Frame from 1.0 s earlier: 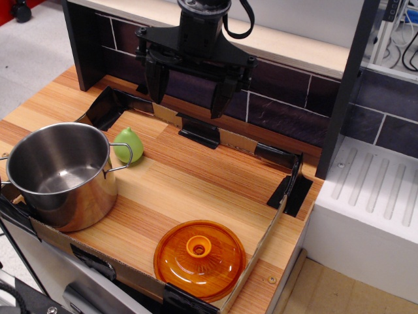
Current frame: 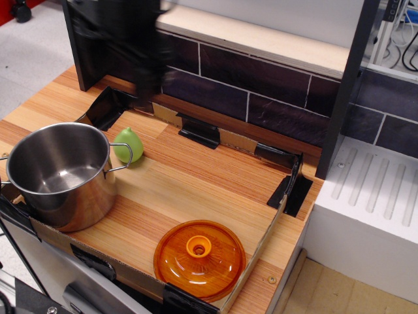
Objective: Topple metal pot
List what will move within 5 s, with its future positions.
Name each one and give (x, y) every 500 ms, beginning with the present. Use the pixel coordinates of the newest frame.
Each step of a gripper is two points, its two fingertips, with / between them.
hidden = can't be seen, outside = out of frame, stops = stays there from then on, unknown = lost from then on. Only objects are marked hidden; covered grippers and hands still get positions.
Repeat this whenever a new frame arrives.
stainless steel pot: (63, 176) (63, 176) (63, 176) (69, 177) (74, 177) (86, 164) (120, 129) (168, 115) (206, 128) (194, 143) (203, 145)
black robot gripper: (111, 84)/(144, 106) (62, 94)/(76, 115) (42, 120)/(52, 143) (50, 128)/(56, 144) (57, 136)/(61, 145) (67, 123)/(71, 130) (97, 84)/(101, 91) (145, 74)/(148, 81) (189, 95)/(192, 102) (184, 108)/(187, 115) (187, 116)/(189, 124)

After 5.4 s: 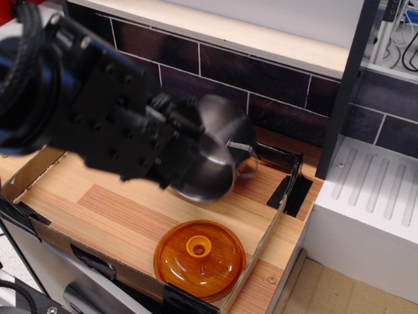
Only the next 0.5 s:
stainless steel pot: (210, 148) (223, 164)
black robot gripper: (190, 122)/(191, 130) (199, 135)/(199, 143)

